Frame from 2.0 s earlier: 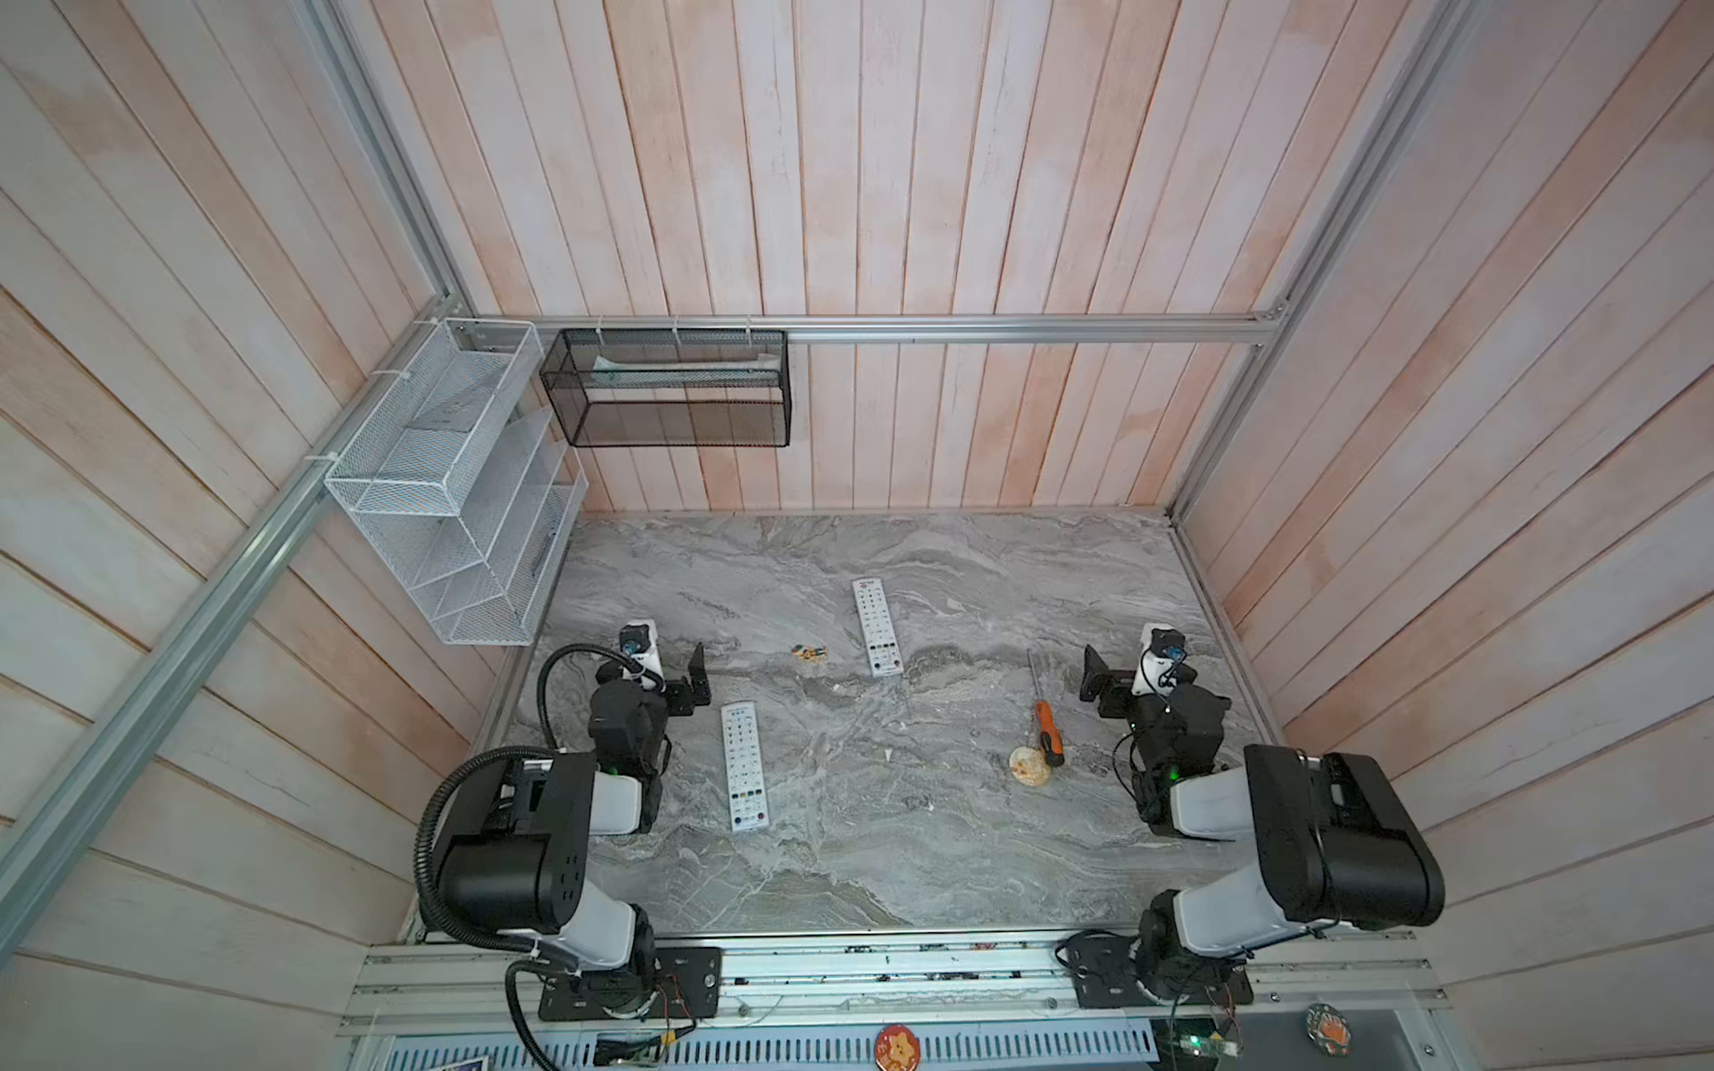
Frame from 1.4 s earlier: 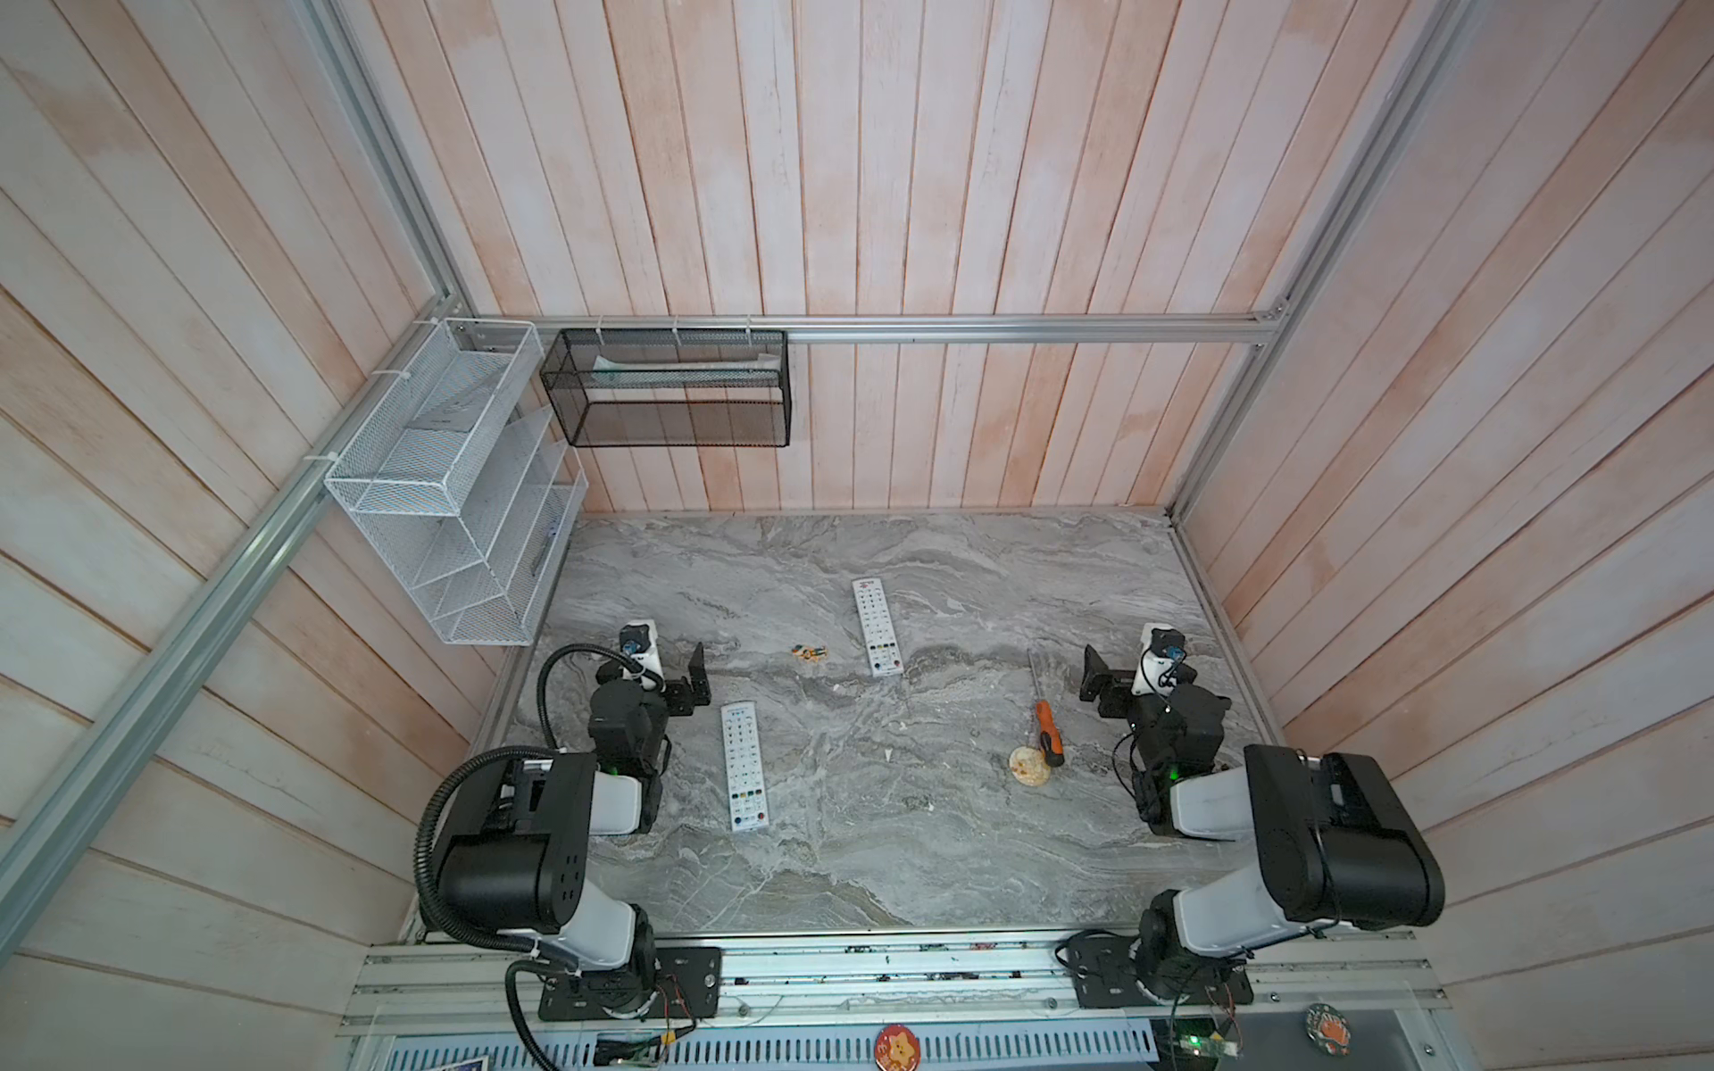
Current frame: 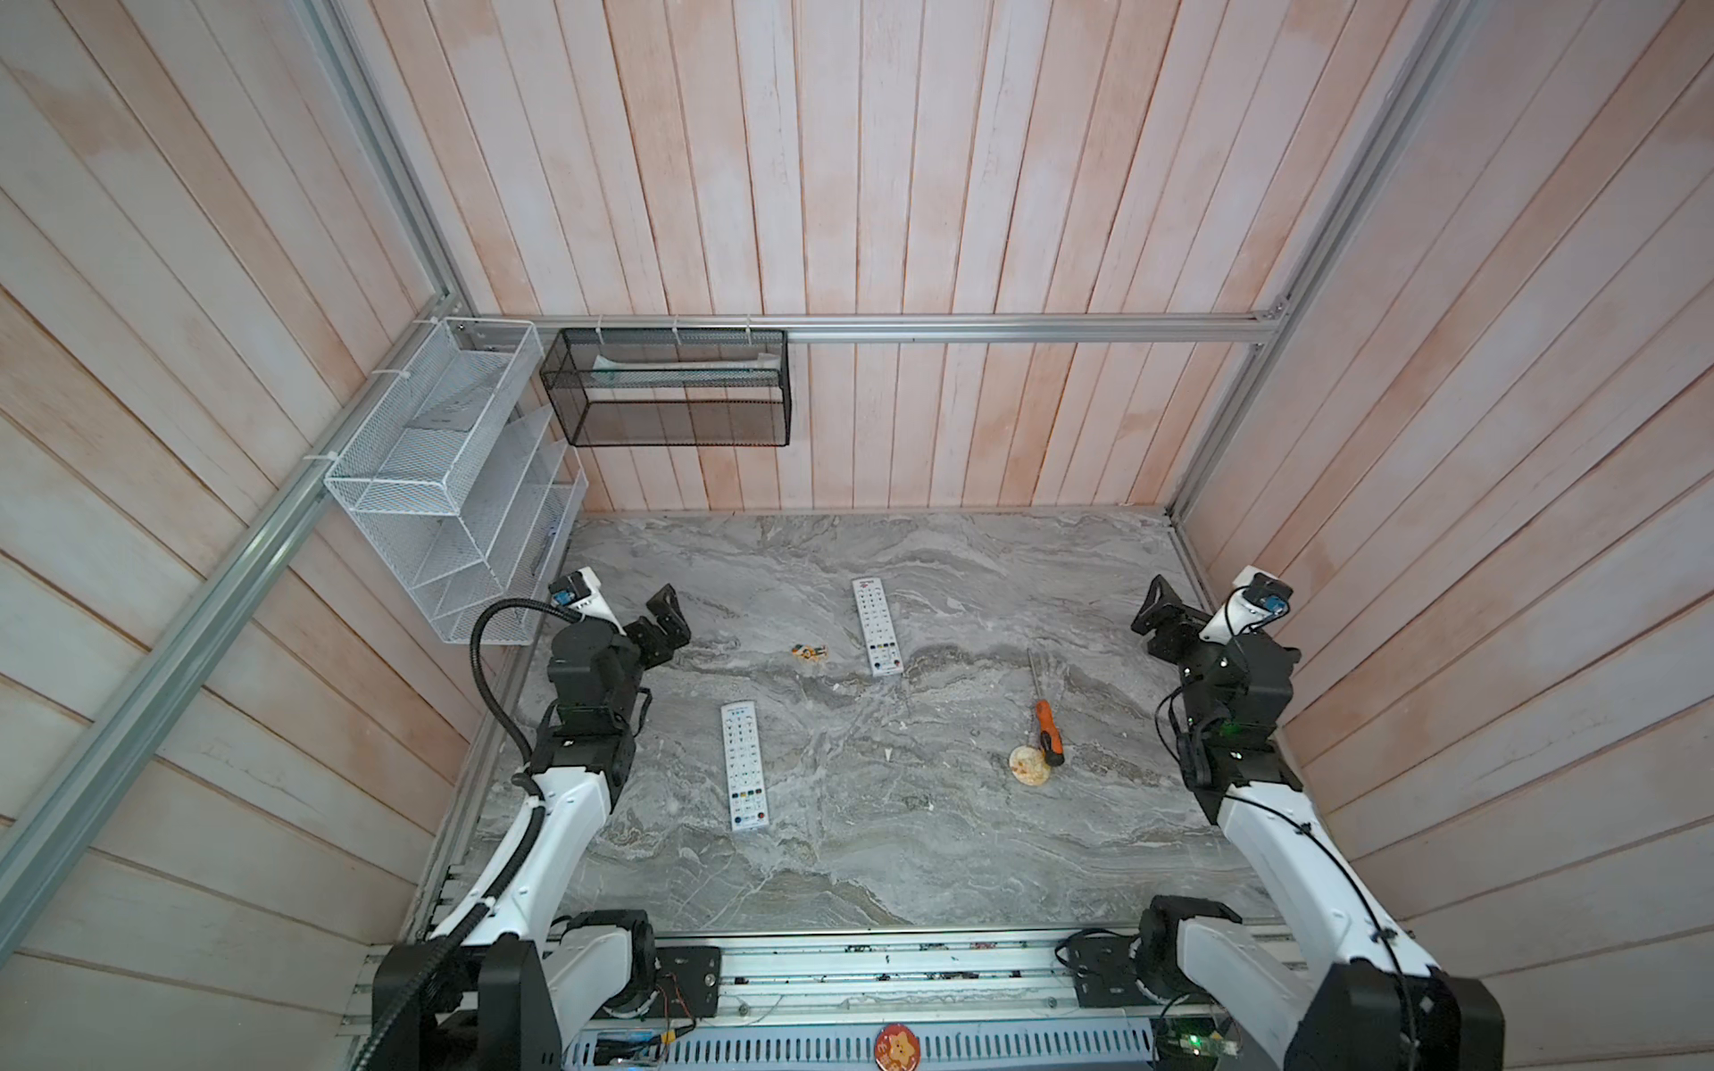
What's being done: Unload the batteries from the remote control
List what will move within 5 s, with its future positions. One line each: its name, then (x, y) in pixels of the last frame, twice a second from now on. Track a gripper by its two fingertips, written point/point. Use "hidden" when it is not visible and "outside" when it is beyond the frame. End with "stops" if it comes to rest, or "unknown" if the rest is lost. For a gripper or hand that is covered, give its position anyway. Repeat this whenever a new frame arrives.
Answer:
white remote control: (876, 627) (876, 627) (876, 627) (876, 627) (876, 627) (876, 627) (876, 627) (876, 627) (886, 643) (921, 627) (921, 653)
robot's left gripper: (611, 616)/(670, 590) (710, 651)/(761, 633) (763, 692)/(814, 676) (777, 699)/(827, 683) (785, 721)/(833, 704) (785, 723)/(834, 707) (782, 724)/(831, 710) (768, 736)/(816, 720) (766, 740)/(814, 724) (813, 718)/(844, 706) (906, 701)/(924, 705)
robot's right gripper: (1158, 581)/(1223, 607) (1070, 626)/(1119, 647) (975, 664)/(1028, 670) (957, 670)/(1010, 673) (939, 665)/(990, 664) (887, 621)/(936, 618) (849, 617)/(898, 608) (853, 621)/(888, 613) (861, 630)/(887, 623) (906, 609)/(919, 615) (911, 633)/(911, 636)

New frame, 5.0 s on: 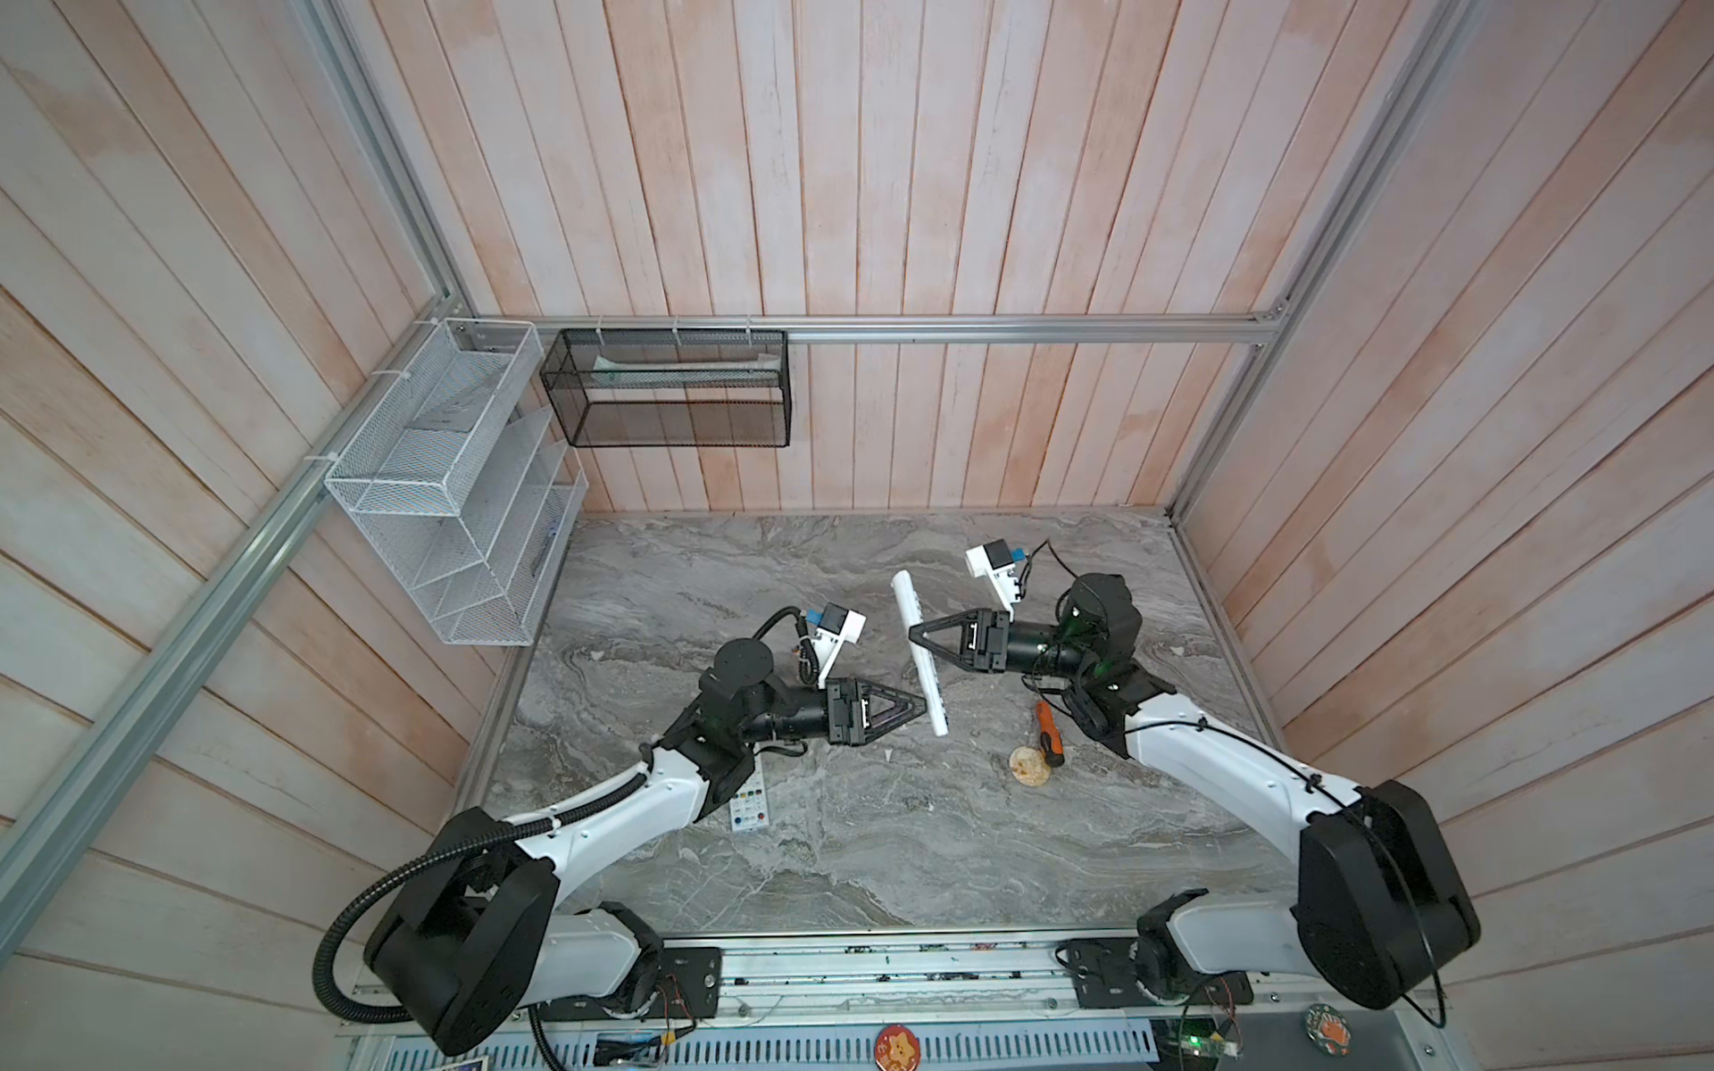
white remote control: (921, 653) (917, 659) (916, 660) (909, 695) (895, 768) (889, 788) (885, 794) (884, 793) (884, 793) (883, 786) (881, 763)
white battery cover: hidden hidden hidden (921, 648) (933, 744) (924, 773) (920, 781) (919, 779) hidden hidden hidden
robot's left gripper: (906, 701)/(924, 705) (926, 692)/(943, 697) (933, 691)/(942, 693) (898, 676)/(923, 687) (857, 779)/(876, 807) (857, 782)/(879, 825) (829, 715)/(883, 748) (777, 725)/(825, 715) (775, 730)/(819, 717) (773, 734)/(817, 719) (790, 729)/(829, 714)
robot's right gripper: (911, 633)/(911, 636) (907, 643)/(903, 646) (909, 641)/(907, 642) (946, 605)/(967, 611) (968, 655)/(1005, 663) (979, 678)/(1020, 684) (968, 681)/(1007, 648) (927, 803)/(915, 734) (917, 808)/(900, 752) (909, 804)/(901, 770) (901, 786)/(900, 751)

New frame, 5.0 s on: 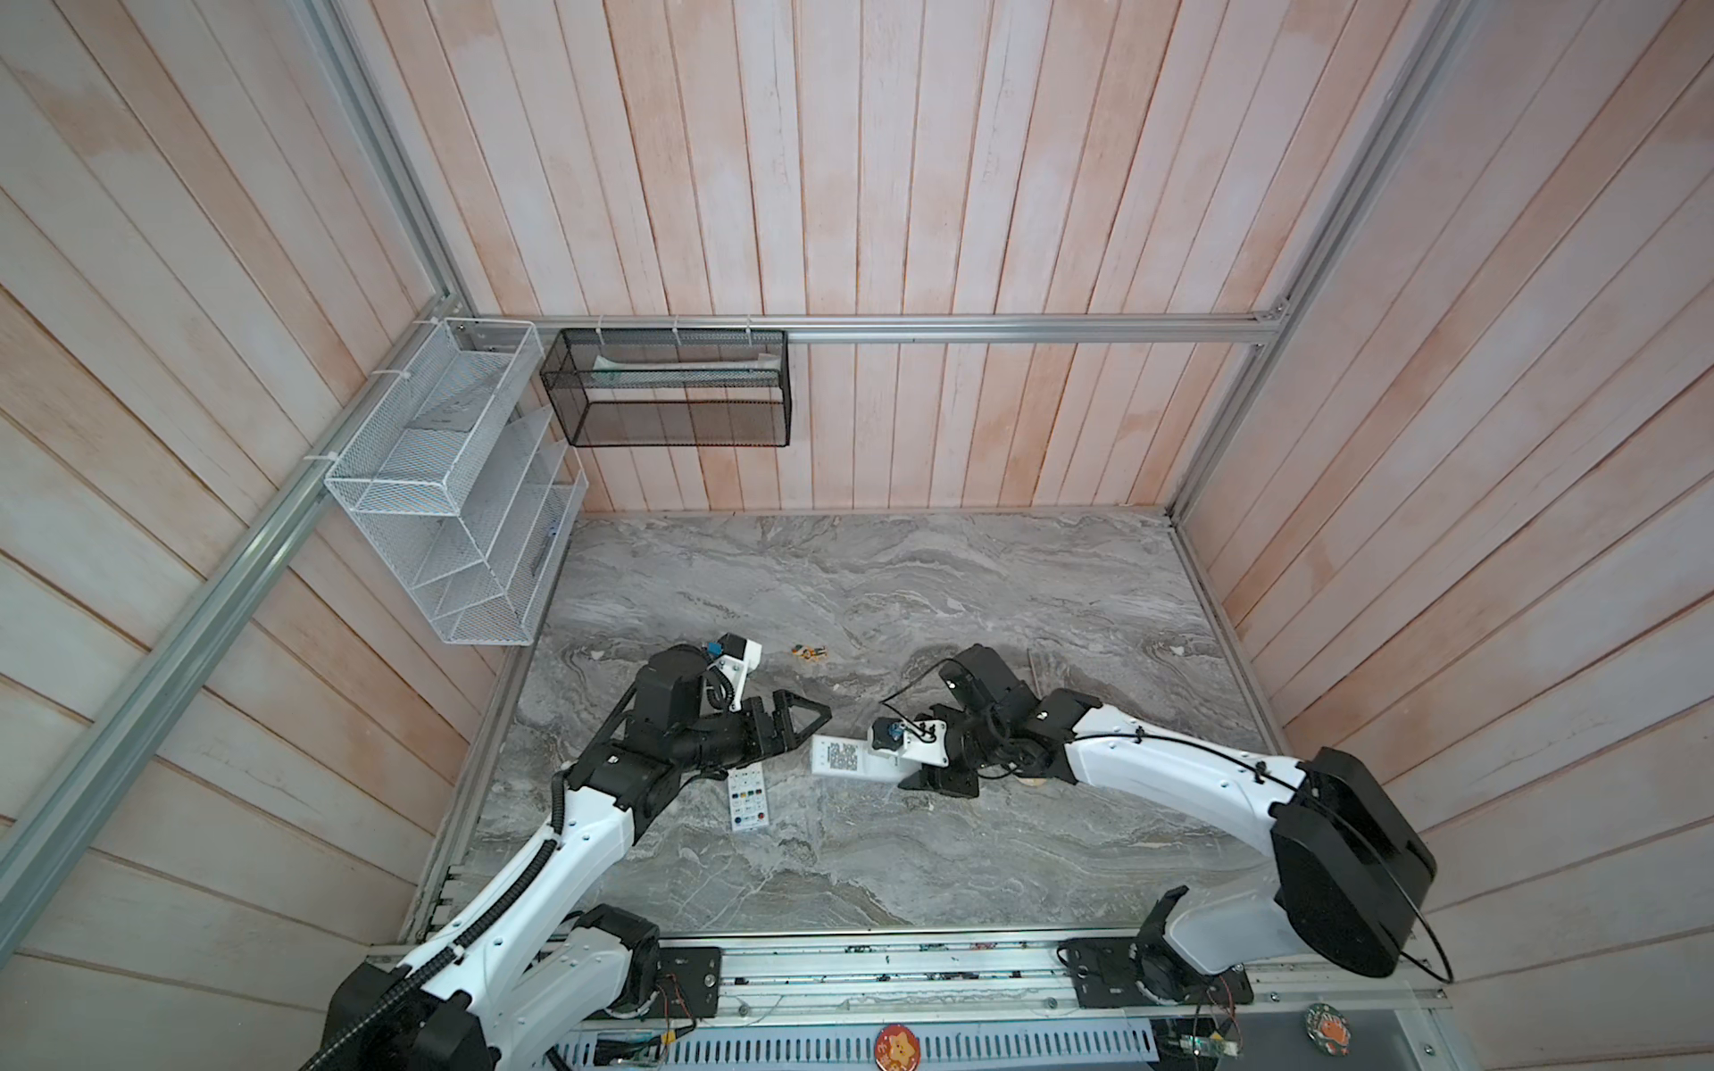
white remote control: (881, 763) (868, 739) (868, 736) (859, 752) stops
robot's left gripper: (790, 729)/(829, 714) (831, 724)/(850, 717) (838, 723)/(844, 721) (842, 748)/(849, 747) stops
robot's right gripper: (901, 786)/(900, 751) (896, 765)/(898, 729) (894, 743)/(918, 681) (926, 702)/(967, 712) (903, 769)/(942, 784) (889, 774)/(930, 789) (878, 763)/(920, 778) (880, 760)/(915, 773) (877, 754)/(912, 764) (879, 753)/(921, 756) (893, 754)/(938, 754)

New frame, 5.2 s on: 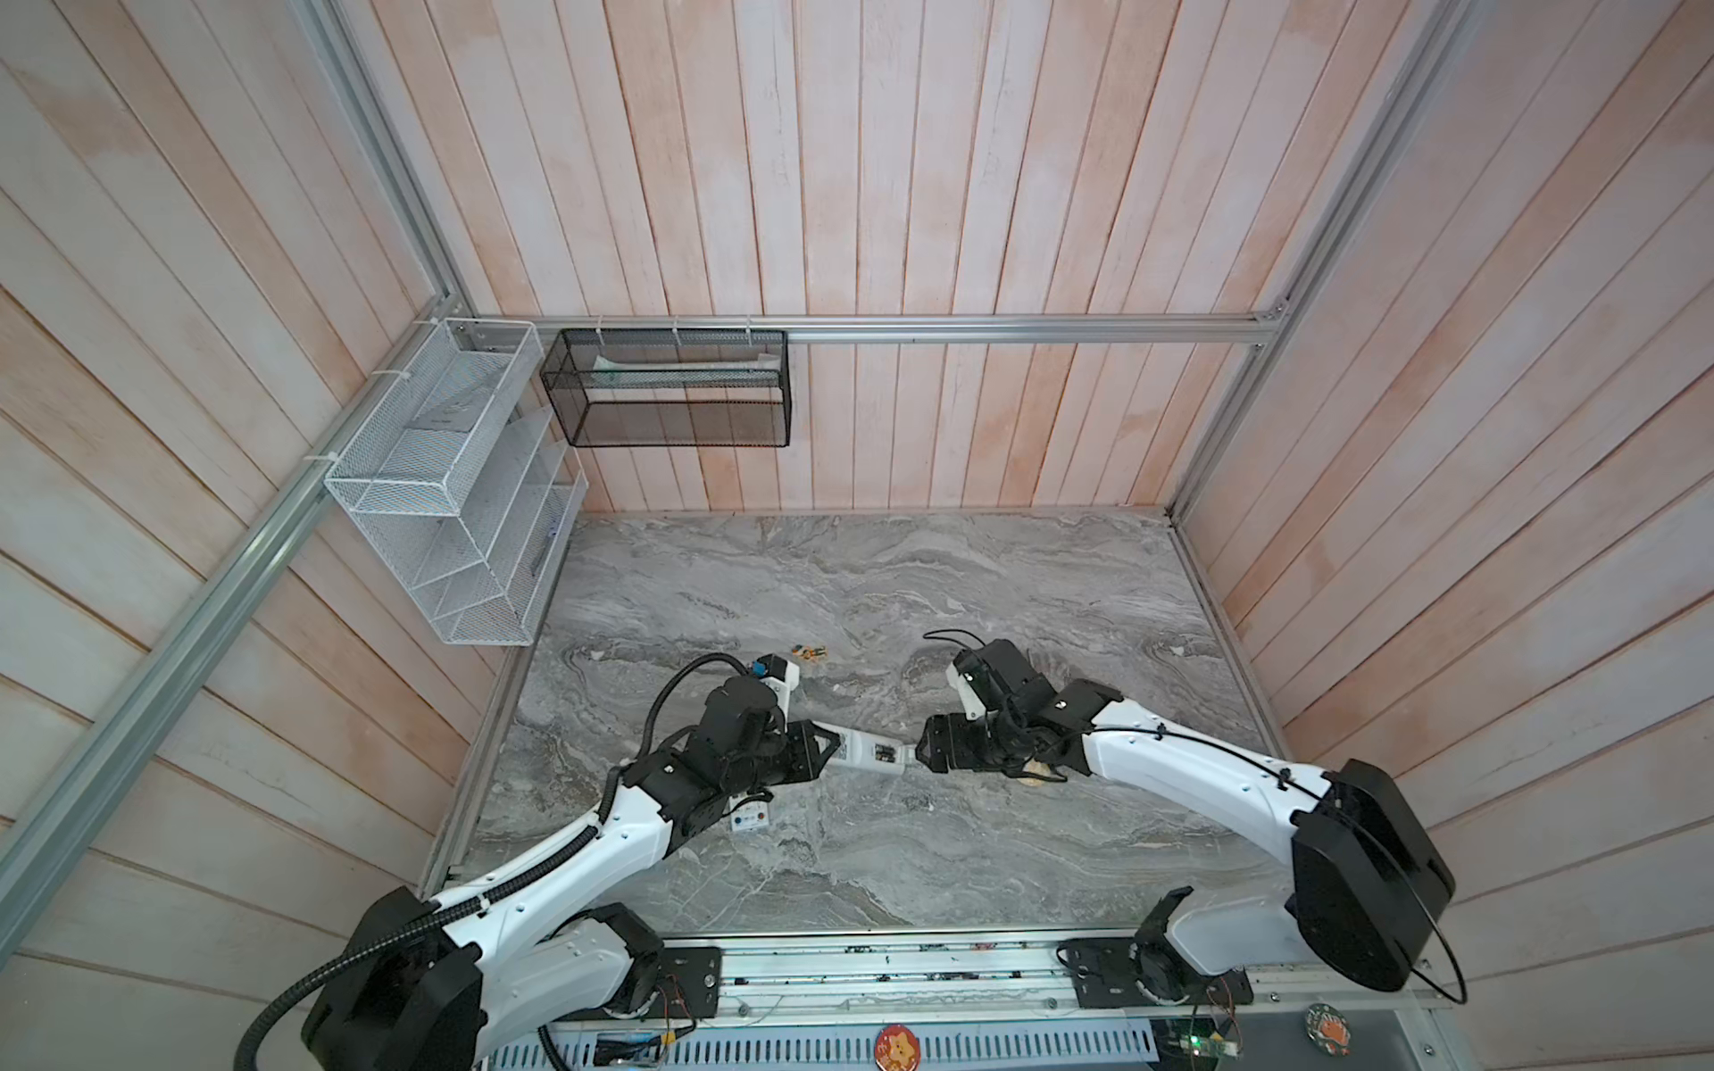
orange-handled screwdriver: hidden hidden hidden (1045, 718) (1045, 718) (1045, 718) (1042, 709) (988, 667) (912, 673) (892, 706) (889, 719)
robot's left gripper: (827, 742)/(836, 741) (829, 740)/(837, 739) (822, 766)/(843, 761) (803, 775)/(847, 764) (796, 732)/(846, 724) (795, 733)/(845, 724) (795, 735)/(845, 726) (805, 721)/(850, 713) (830, 688)/(856, 695) (846, 659)/(856, 675) (852, 646)/(854, 655)
robot's right gripper: (918, 753)/(967, 753) (923, 717)/(969, 712) (932, 716)/(980, 699) (993, 698)/(1047, 705) (1027, 728)/(1072, 736) (1033, 739)/(1063, 742) (1037, 738)/(1056, 740) (975, 682)/(989, 677) (922, 715)/(929, 702) (909, 757)/(906, 746) (916, 771)/(908, 761)

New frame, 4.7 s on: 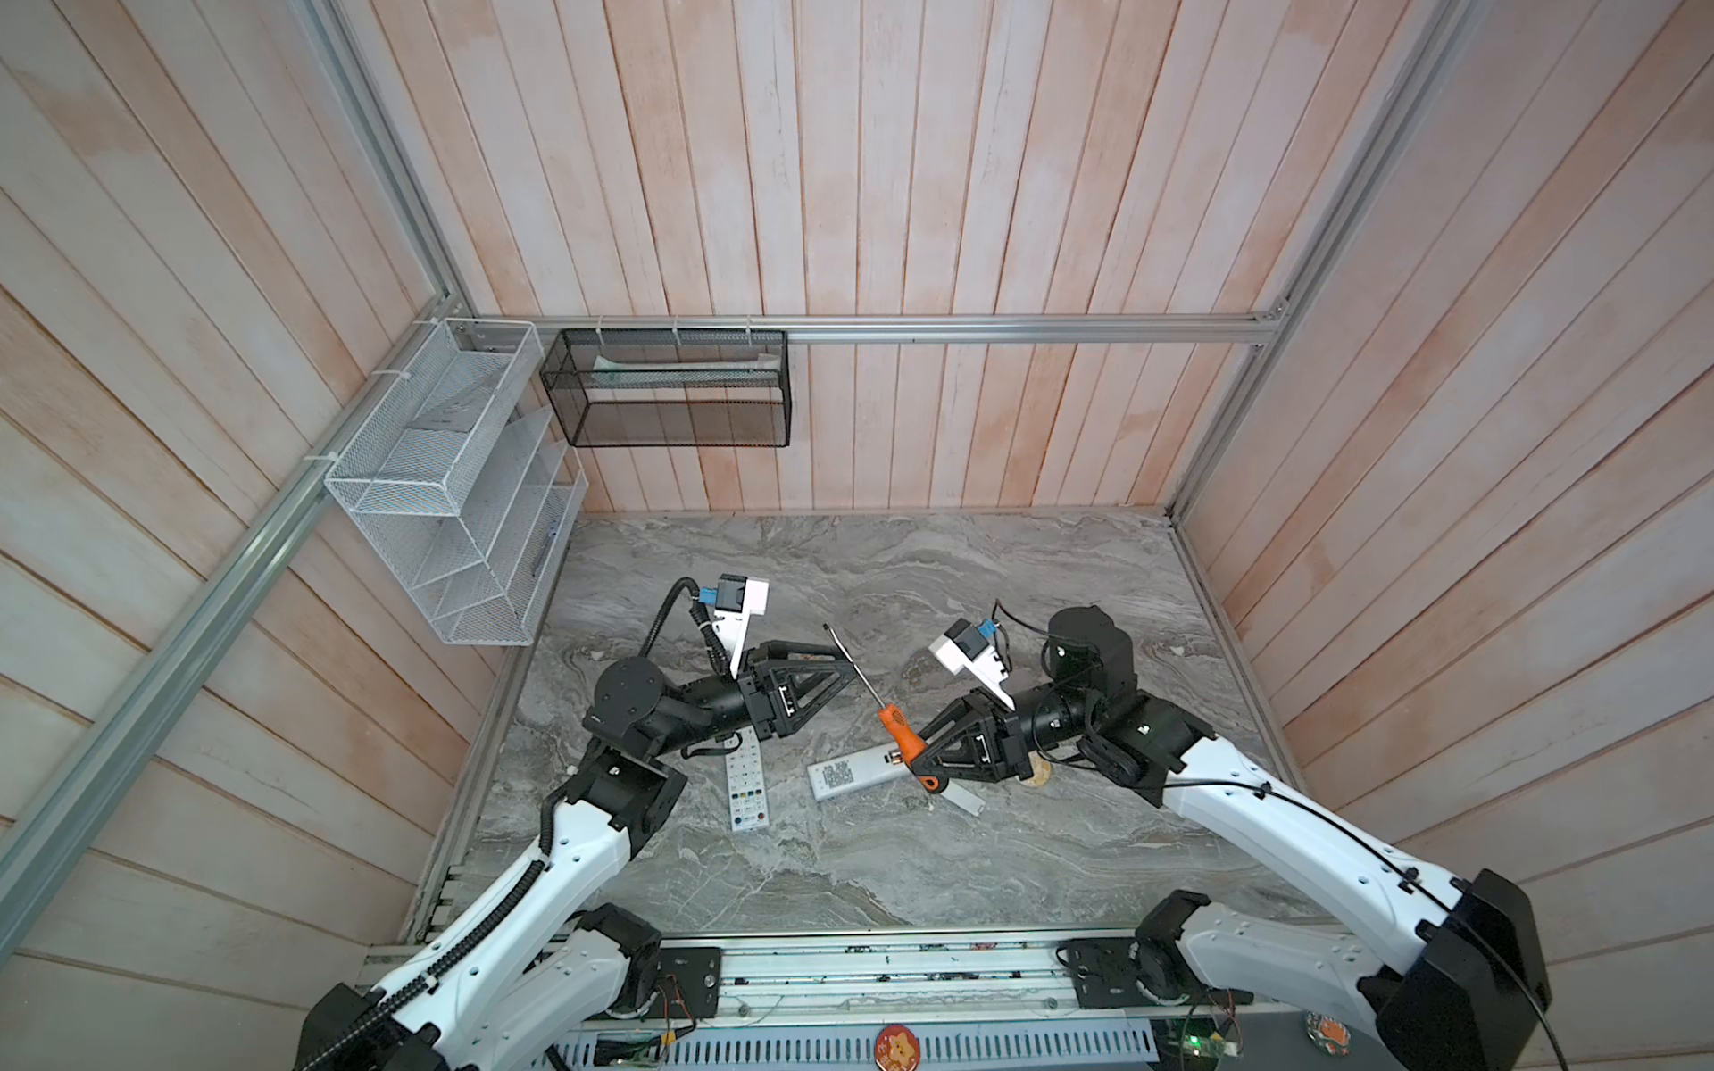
orange-handled screwdriver: (889, 718) (889, 720) (889, 710) (866, 670) (858, 651) (861, 648) (865, 648) (865, 648) (866, 643) (931, 610) (959, 645)
robot's left gripper: (847, 652)/(854, 668) (853, 647)/(853, 650) (851, 642)/(851, 643) (801, 623)/(802, 622) (788, 611)/(788, 610) (793, 609)/(793, 608) (797, 611)/(797, 610) (798, 610)/(798, 609) (795, 616)/(794, 603) (778, 632)/(811, 610) (822, 691)/(872, 740)
robot's right gripper: (913, 766)/(907, 756) (914, 772)/(906, 763) (913, 760)/(904, 743) (943, 675)/(957, 662) (898, 664)/(912, 661) (882, 649)/(888, 647) (870, 654)/(874, 653) (868, 656)/(870, 656) (868, 656)/(871, 657) (948, 611)/(956, 614) (971, 657)/(982, 657)

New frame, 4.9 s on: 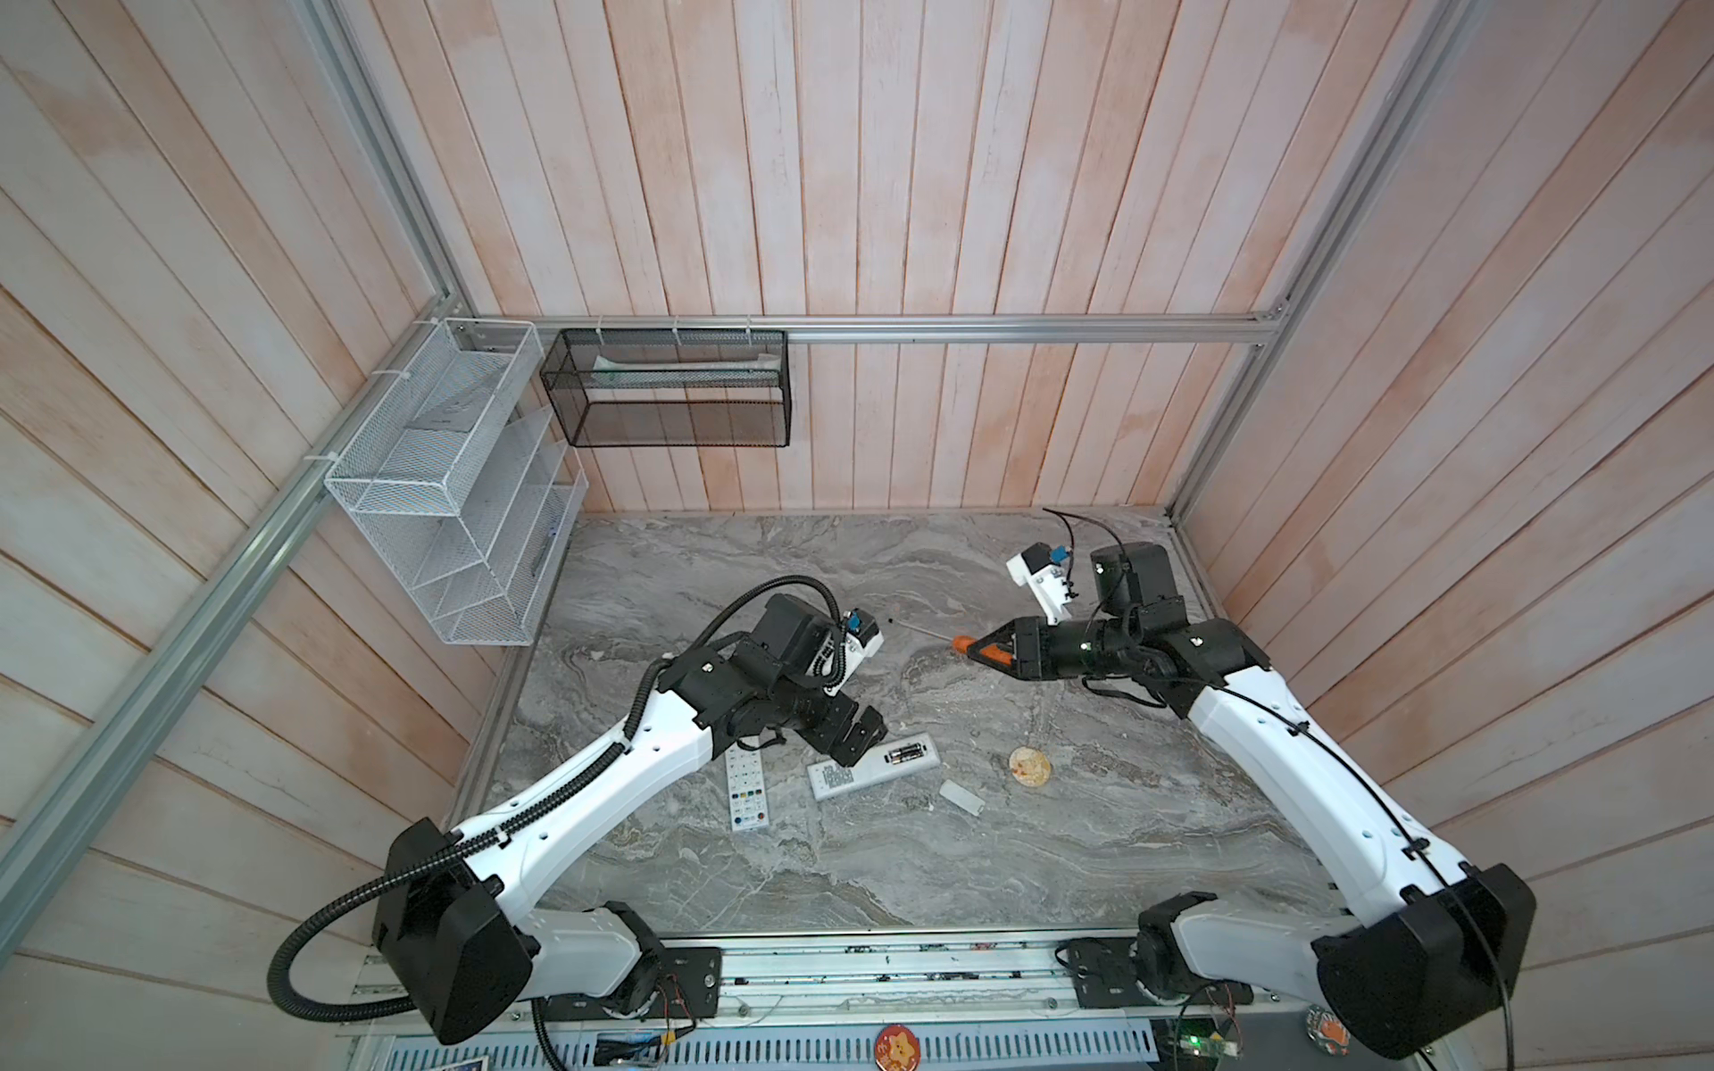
orange-handled screwdriver: (959, 643) (961, 659) (961, 664) (961, 667) (963, 667) (961, 702) (964, 752) (968, 770) stops
robot's left gripper: (829, 691)/(883, 734) (815, 738)/(838, 801) (816, 738)/(833, 799) (812, 746)/(827, 799) (818, 758)/(826, 789) (816, 769)/(820, 803) stops
robot's right gripper: (970, 651)/(980, 652) (973, 671)/(984, 671) (972, 677)/(983, 678) (973, 678)/(983, 678) (974, 678)/(984, 678) (979, 702)/(991, 702) (975, 769)/(988, 768) (989, 790)/(1003, 790) stops

